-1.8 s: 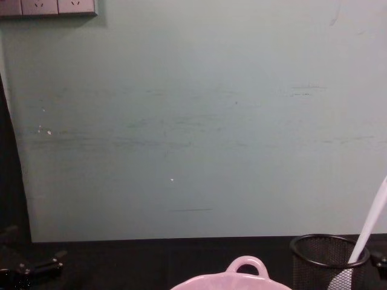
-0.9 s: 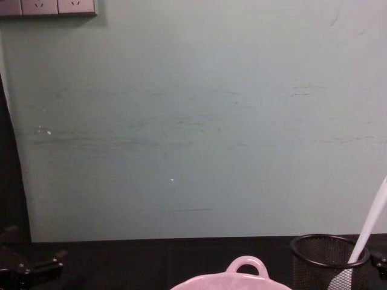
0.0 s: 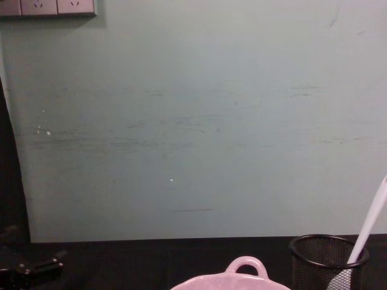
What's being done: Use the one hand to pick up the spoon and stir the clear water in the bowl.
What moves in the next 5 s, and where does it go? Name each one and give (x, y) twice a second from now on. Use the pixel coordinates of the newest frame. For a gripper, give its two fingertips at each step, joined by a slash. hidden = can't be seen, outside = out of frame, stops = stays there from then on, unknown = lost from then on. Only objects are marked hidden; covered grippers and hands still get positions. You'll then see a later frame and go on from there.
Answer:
white silicone spatula: (359, 246) (359, 246) (359, 246) (360, 246) (359, 243) (345, 208) (336, 170) (338, 145) (338, 143) (296, 180) (243, 226)
robot's right gripper: outside (371, 188)/outside (365, 171)/outside (366, 176)/(384, 185) (375, 168)/(379, 170) (338, 126)/(342, 126) (323, 79)/(325, 78) (326, 47)/(328, 47) (326, 49)/(328, 49) (280, 60)/(283, 60) (215, 126)/(218, 125)

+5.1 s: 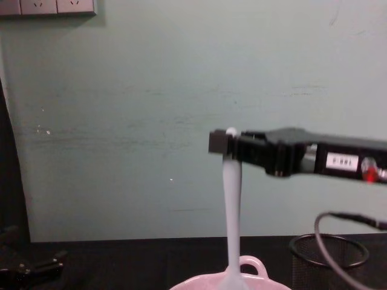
white silicone spatula: (233, 235) (216, 257) (218, 243) (258, 251) (222, 256) (221, 253) (239, 253) (207, 257) (231, 244) (233, 249) (220, 256)
robot's right gripper: (213, 143)/(216, 142) (197, 163)/(200, 161) (199, 157)/(202, 155) (238, 161)/(241, 159) (184, 177)/(187, 174) (203, 162)/(207, 161) (230, 166)/(234, 164) (172, 171)/(175, 169) (216, 156)/(220, 156) (242, 158)/(245, 156) (171, 166)/(174, 165)

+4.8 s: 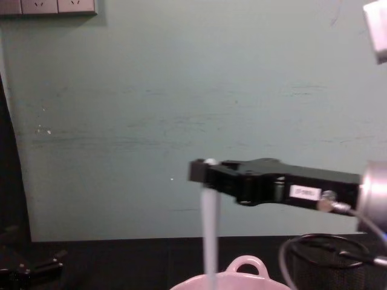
white silicone spatula: (210, 260) (234, 249) (258, 237) (237, 247) (193, 255) (241, 241) (222, 259) (201, 255) (241, 241) (230, 257) (201, 262)
robot's right gripper: (195, 170)/(199, 168) (178, 162)/(181, 161) (240, 153)/(243, 152) (206, 176)/(210, 173) (171, 165)/(175, 164) (227, 157)/(231, 155) (208, 172)/(212, 170) (171, 170)/(174, 168) (226, 158)/(230, 156) (225, 162)/(229, 160) (157, 177)/(161, 175)

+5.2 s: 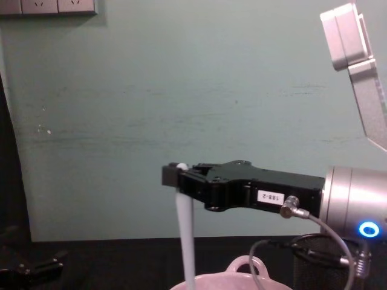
white silicone spatula: (189, 262) (242, 238) (236, 266) (200, 259) (245, 248) (232, 254) (213, 224) (276, 158) (336, 148) (337, 192) (339, 236)
robot's right gripper: (165, 174)/(169, 172) (225, 154)/(229, 153) (212, 178)/(215, 176) (177, 172)/(181, 170) (225, 162)/(229, 160) (208, 167)/(212, 166) (191, 136)/(194, 135) (278, 55)/(282, 55) (334, 56)/(337, 56) (337, 103)/(340, 103) (343, 153)/(346, 154)

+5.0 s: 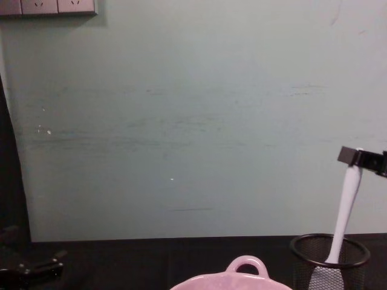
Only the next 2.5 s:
white silicone spatula: (339, 236) (346, 240) (352, 243) (358, 246) stops
robot's right gripper: (343, 153)/(346, 154) (354, 164)/(357, 165) (363, 167)/(369, 171) (369, 173)/outside outside outside

